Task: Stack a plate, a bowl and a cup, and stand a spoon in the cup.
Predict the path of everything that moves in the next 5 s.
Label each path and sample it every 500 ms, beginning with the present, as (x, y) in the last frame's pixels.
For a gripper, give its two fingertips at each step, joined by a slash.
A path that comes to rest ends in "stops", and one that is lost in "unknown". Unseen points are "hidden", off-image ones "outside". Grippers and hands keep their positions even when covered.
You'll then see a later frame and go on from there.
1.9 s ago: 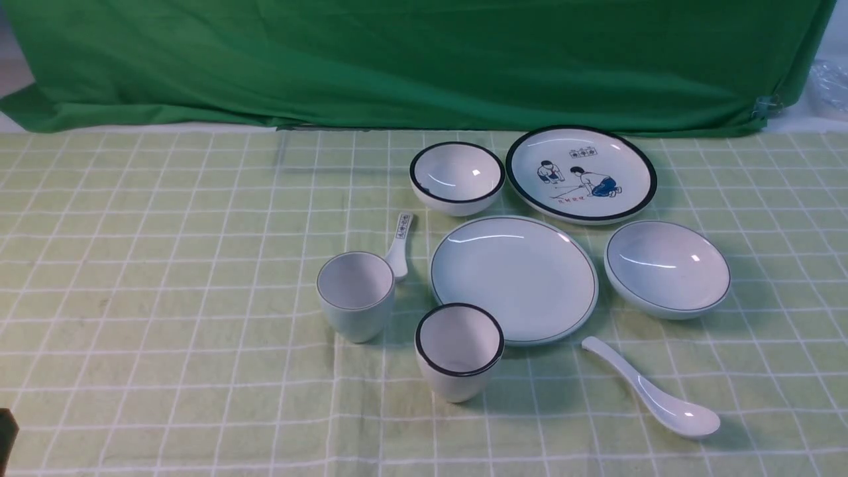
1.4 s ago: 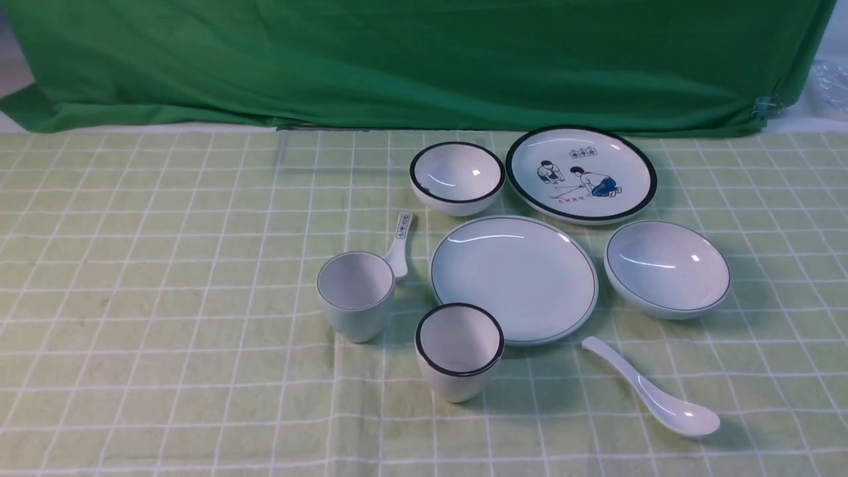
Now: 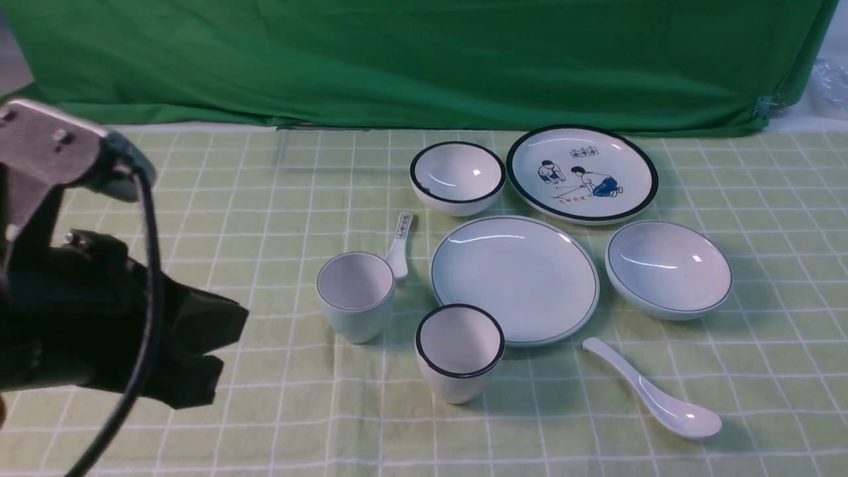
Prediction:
pale bowl with thin rim: (668, 269) (668, 269) (668, 269) (668, 269) (664, 242) (595, 247) (524, 265) (519, 262) stops
robot's left gripper: (238, 319)/(238, 319) (305, 283)/(306, 283) (283, 273)/(283, 273) (281, 267)/(282, 268) (281, 272)/(281, 272) (276, 270)/(276, 270) (276, 273)/(276, 274) (276, 273)/(276, 274) (275, 280)/(275, 281) (290, 305)/(290, 305) (362, 279)/(372, 290)
robot's right gripper: outside (792, 345)/(819, 336) (667, 314)/(699, 288) (633, 326)/(655, 300) (649, 295)/(654, 289) (539, 282)/(544, 276) (486, 307)/(490, 301) (486, 302)/(492, 292) (481, 311)/(498, 283) (505, 258)/(523, 234) (699, 327)/(702, 324)

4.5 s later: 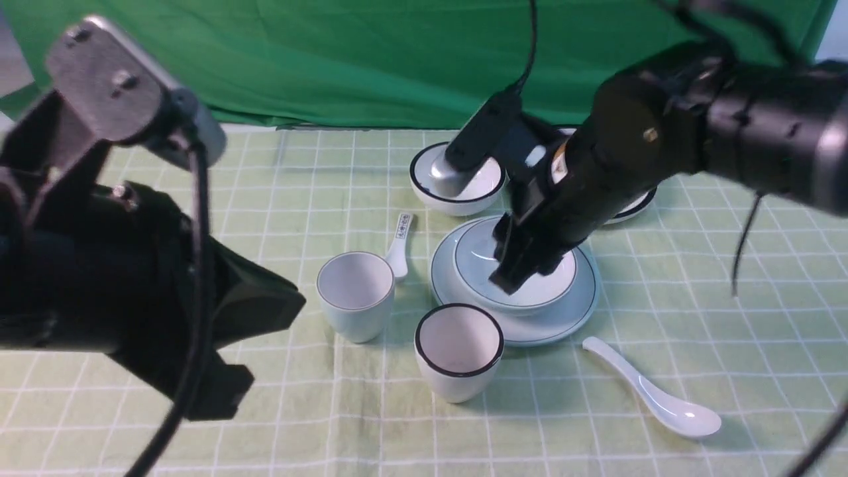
pale cup with thin rim: (355, 295) (355, 295) (355, 295) (395, 192) (507, 249) (519, 248) stops
large plain white spoon: (653, 391) (653, 391) (653, 391) (653, 391) (653, 391) (653, 391) (653, 391) (653, 391) (655, 390) (654, 358) (611, 224)
robot's left gripper: (290, 305)/(290, 305) (362, 279)/(372, 290) (358, 305)/(372, 323) (432, 212)/(434, 215) (531, 268)/(534, 271) (532, 272)/(537, 281) (523, 238)/(551, 279) (441, 135)/(441, 135) (254, 215)/(254, 215) (251, 230)/(251, 230) (250, 229)/(251, 229)
robot's right gripper: (505, 258)/(523, 234) (699, 327)/(702, 324) (789, 430)/(792, 426) (791, 429)/(796, 424) (791, 429)/(797, 423) (788, 432)/(799, 421) (771, 436)/(815, 395) (639, 385)/(671, 354) (597, 368)/(625, 348) (610, 365)/(622, 357) (595, 182)/(613, 176)

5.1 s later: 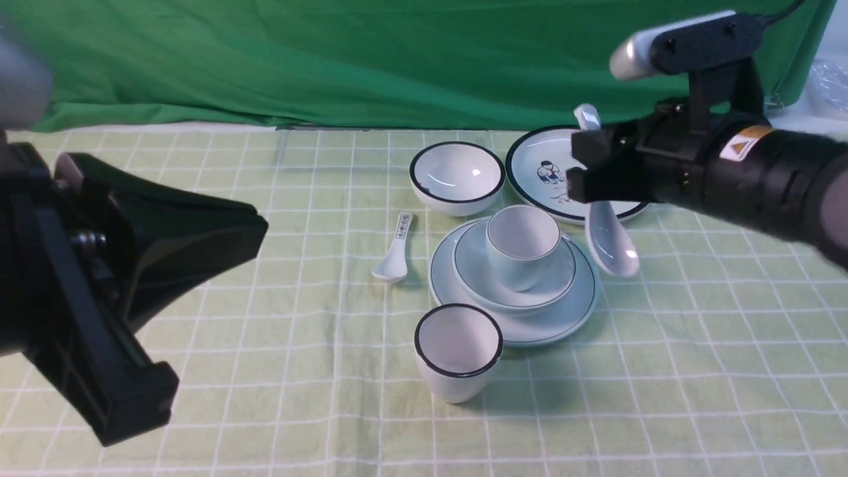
large plain white spoon: (603, 197) (521, 188) (517, 204) (513, 207) stops
robot's left gripper: (250, 229)/(250, 229) (248, 240)/(248, 240) (247, 242)/(248, 242) (186, 246)/(186, 246) (144, 366)/(144, 366) outside outside outside outside (117, 404)/(117, 404) (13, 421)/(13, 421)
robot's right gripper: (580, 140)/(598, 134) (506, 136)/(523, 131) (496, 169)/(515, 162) (511, 134)/(549, 120) (690, 304)/(704, 296) (745, 299)/(761, 292) outside outside stops

